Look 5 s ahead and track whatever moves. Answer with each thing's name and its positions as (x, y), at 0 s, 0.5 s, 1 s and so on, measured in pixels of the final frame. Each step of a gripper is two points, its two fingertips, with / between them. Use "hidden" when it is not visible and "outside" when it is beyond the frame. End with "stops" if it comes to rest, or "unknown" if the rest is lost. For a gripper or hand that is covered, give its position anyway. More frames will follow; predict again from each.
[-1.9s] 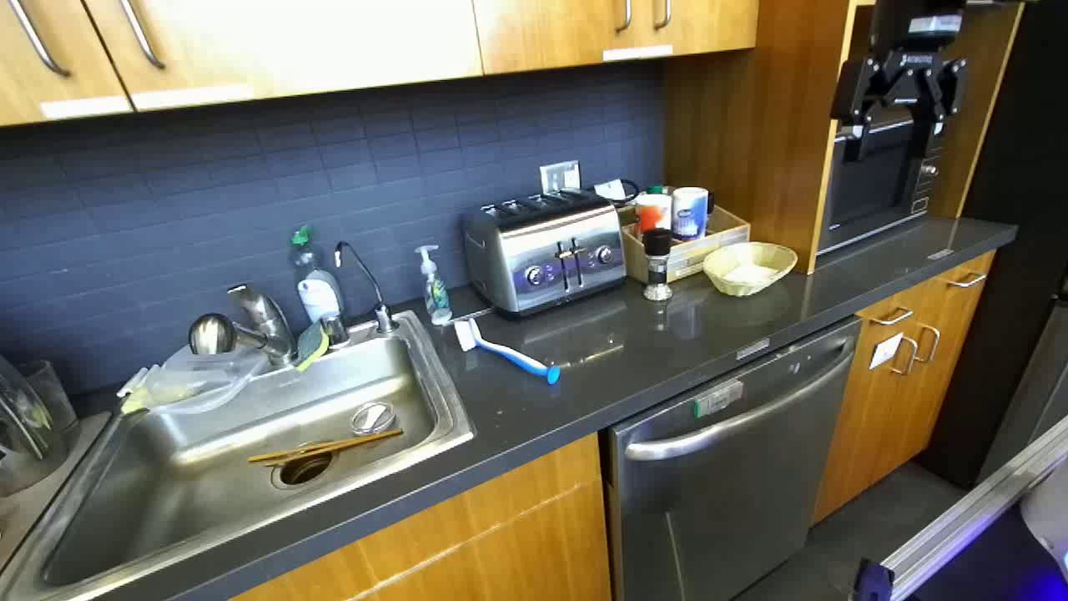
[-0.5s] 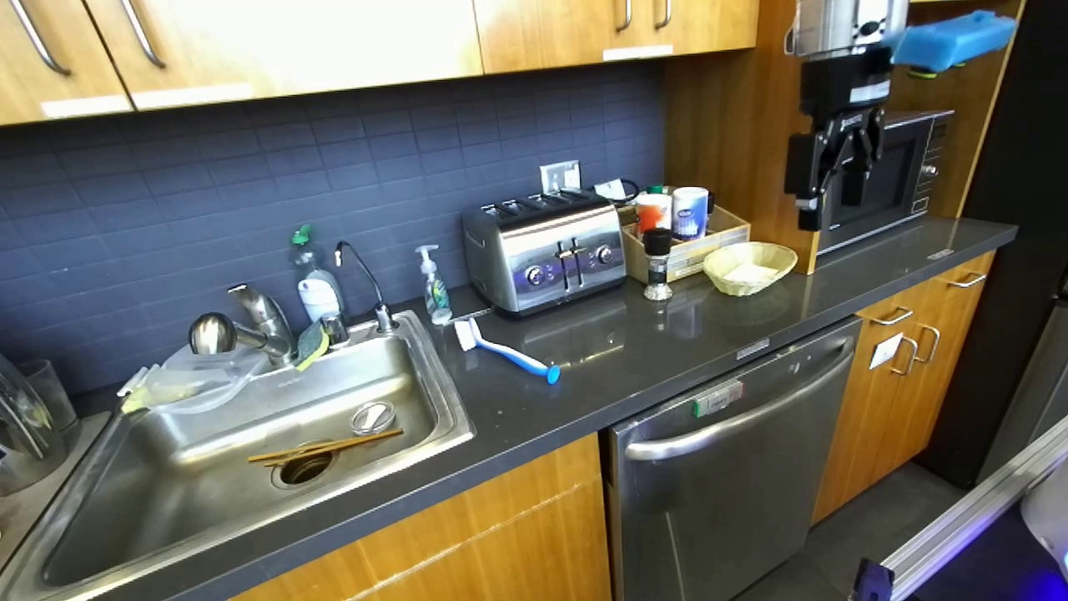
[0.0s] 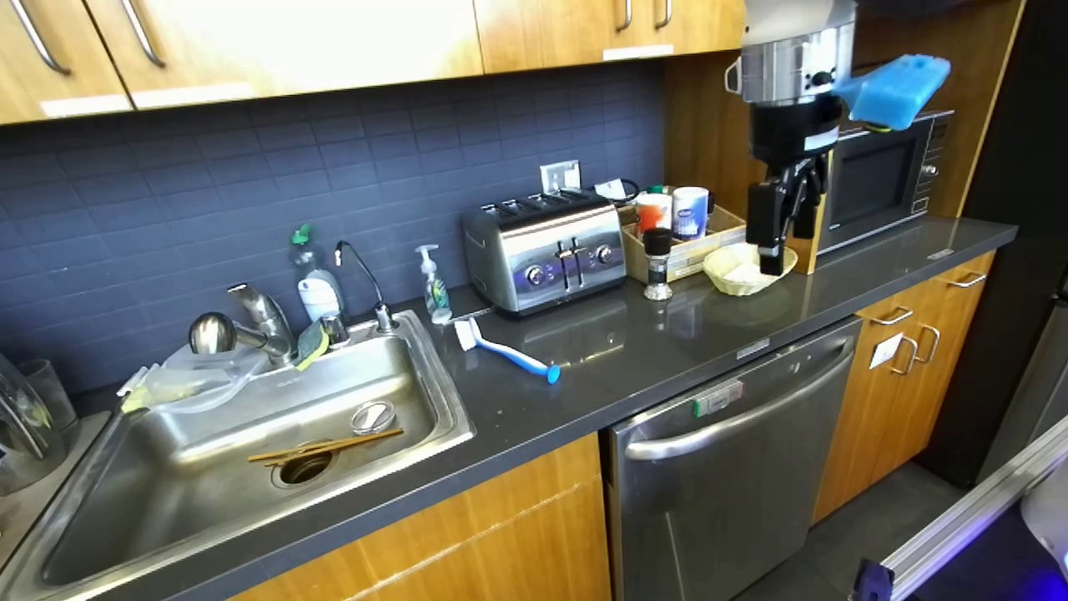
gripper: (799, 239)/(771, 273) (745, 266)/(718, 309) (690, 275)/(665, 321) (658, 276)/(634, 322) (630, 295)/(608, 344) (626, 296)/(604, 346) (624, 294)/(601, 342) (596, 280)/(571, 323) (575, 310)/(552, 353) (542, 328)/(522, 372) (530, 329)/(509, 369)

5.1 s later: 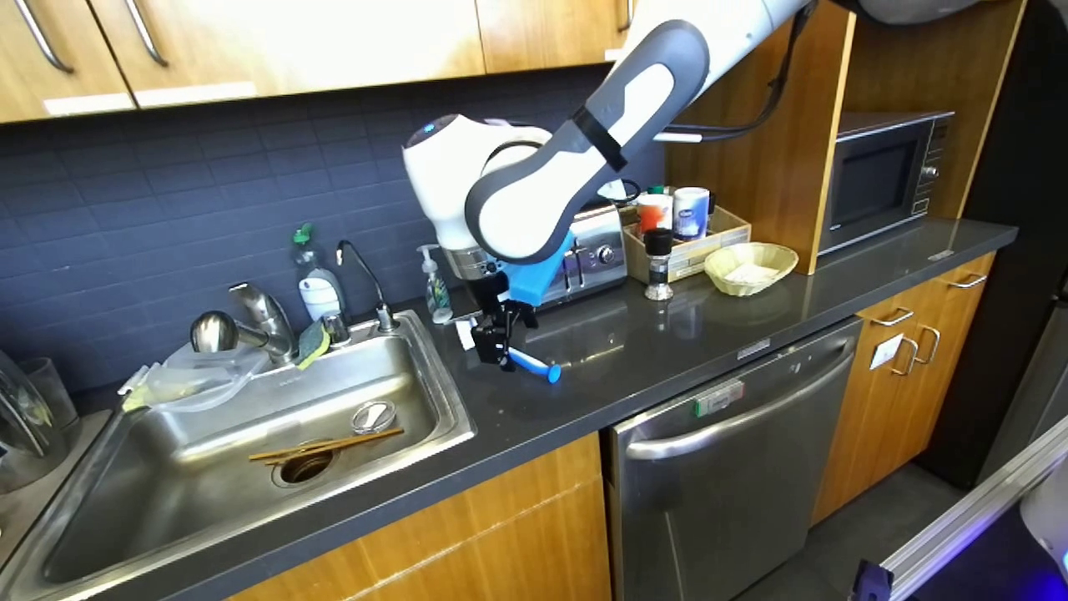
blue and white dish brush: (506, 351) (506, 351) (506, 351) (506, 351) (506, 351) (506, 351) (505, 351) (506, 347) (513, 333) (517, 326) (529, 317)
gripper: (531, 328)/(510, 367) (542, 324)/(521, 362) (548, 345)/(528, 383) (545, 348)/(525, 386) (546, 345)/(528, 378) (549, 346)/(532, 375) (541, 361)/(534, 371) (541, 360)/(535, 369) (547, 339)/(540, 348) (545, 326)/(539, 334) (558, 314)/(552, 323)

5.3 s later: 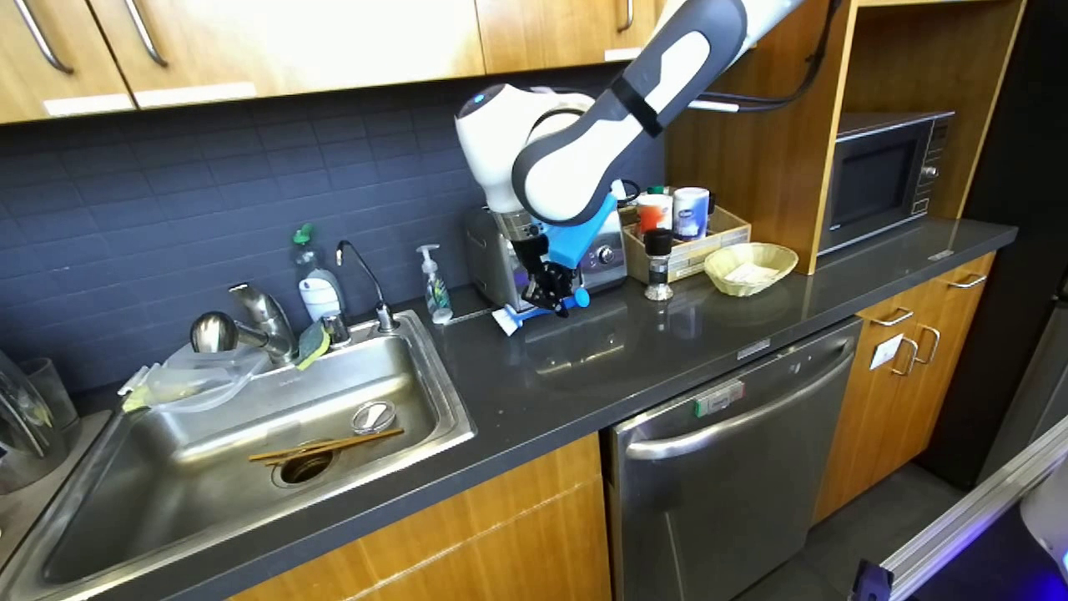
blue and white dish brush: (539, 312) (560, 309) (582, 301) (606, 296) (631, 297) (633, 316) (626, 332) (623, 342) (625, 347) (626, 353) (616, 364)
gripper: (569, 305)/(563, 314) (587, 299)/(581, 310) (603, 286)/(598, 297) (619, 278)/(615, 291) (647, 282)/(645, 296) (655, 298)/(654, 312) (653, 321)/(654, 337) (659, 330)/(660, 346) (663, 336)/(665, 353) (668, 345)/(670, 362) (655, 352)/(658, 370)

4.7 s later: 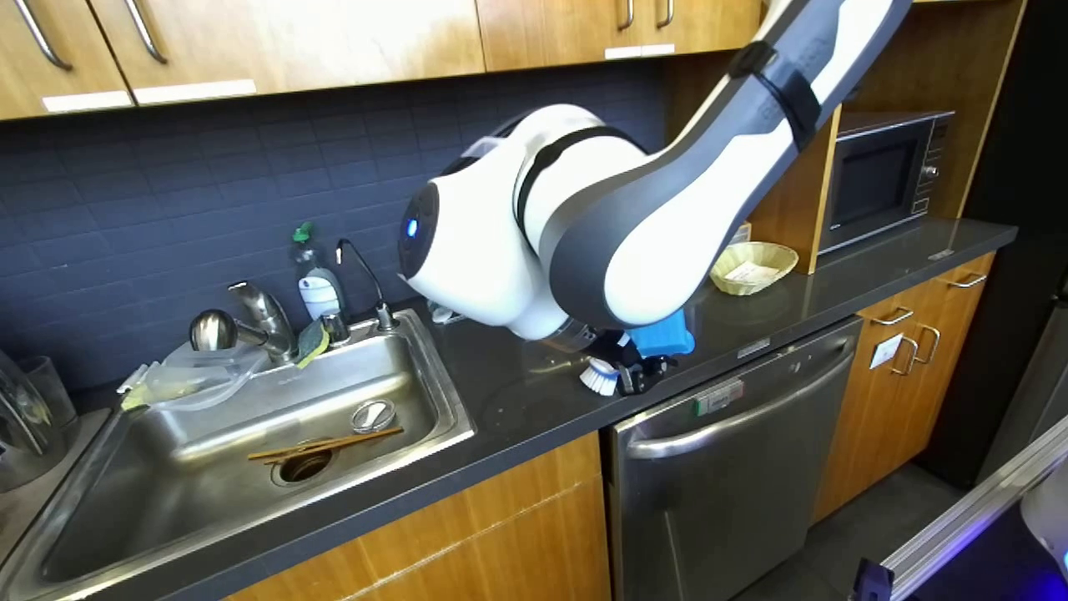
blue and white dish brush: (626, 356) (611, 368) (589, 376) (570, 389) (563, 383) (568, 366) (584, 367) (603, 356) (621, 345) (630, 346) (621, 356)
gripper: (667, 347)/(669, 364) (646, 356)/(648, 375) (623, 363)/(626, 382) (601, 371)/(605, 390) (594, 366)/(598, 384) (603, 348)/(606, 365) (621, 351)/(623, 368) (639, 336)/(640, 353) (655, 318)/(655, 334) (661, 328)/(663, 345) (649, 341)/(652, 359)

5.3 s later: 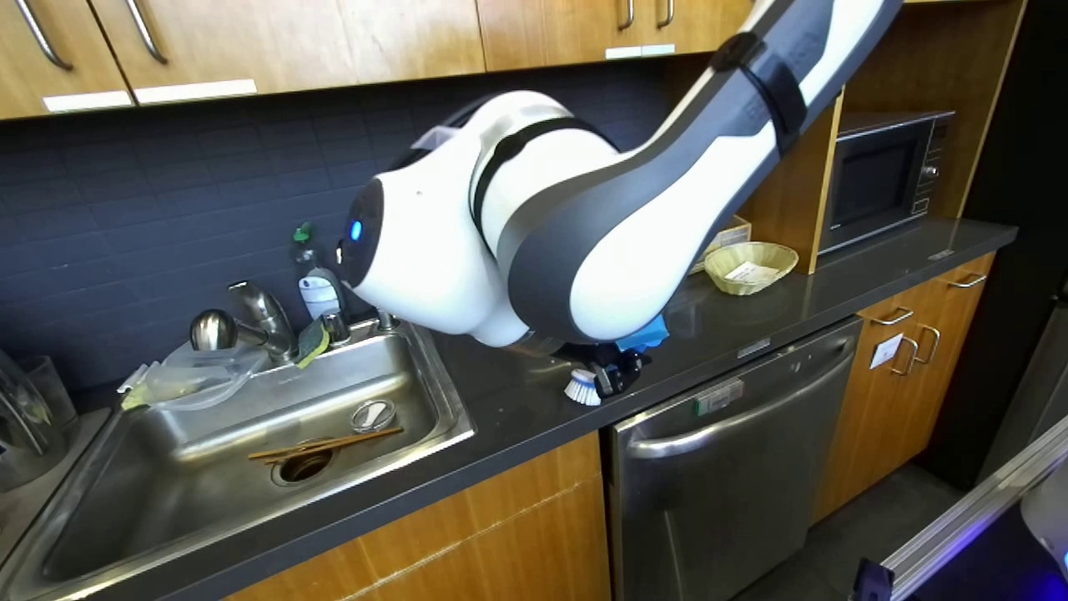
blue and white dish brush: (612, 361) (587, 369) (561, 377) (537, 385) (515, 393) (513, 388) (532, 369) (552, 349) (594, 332) (606, 323) (604, 331)
gripper: (639, 344)/(643, 361) (609, 350)/(614, 368) (579, 358)/(585, 376) (556, 367)/(563, 385) (539, 374)/(547, 392) (527, 374)/(535, 392) (538, 346)/(544, 363) (574, 328)/(578, 344) (612, 308)/(615, 324) (623, 301)/(626, 316) (621, 309)/(625, 325)

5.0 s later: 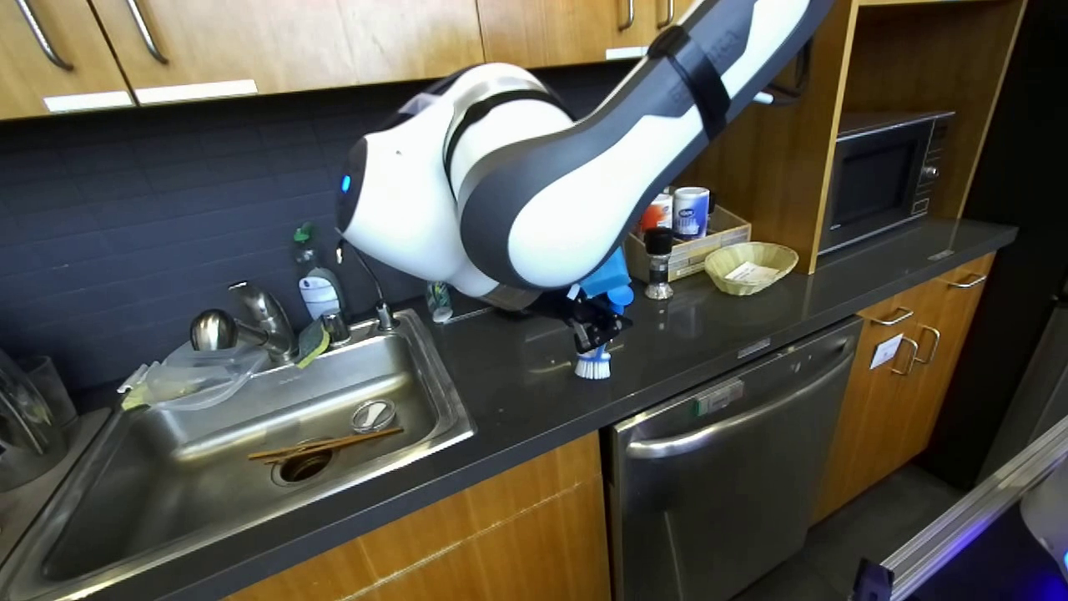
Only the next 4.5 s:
blue and white dish brush: (604, 331) (583, 346) (562, 361) (538, 372) (514, 372) (492, 374) (486, 372) stops
gripper: (621, 309)/(625, 325) (612, 335)/(617, 351) (589, 349)/(595, 366) (557, 362)/(564, 378) (534, 368)/(542, 385) (515, 377)/(524, 393) (503, 379)/(512, 396) (489, 365)/(496, 381) (484, 347)/(489, 363) (487, 345)/(491, 360)

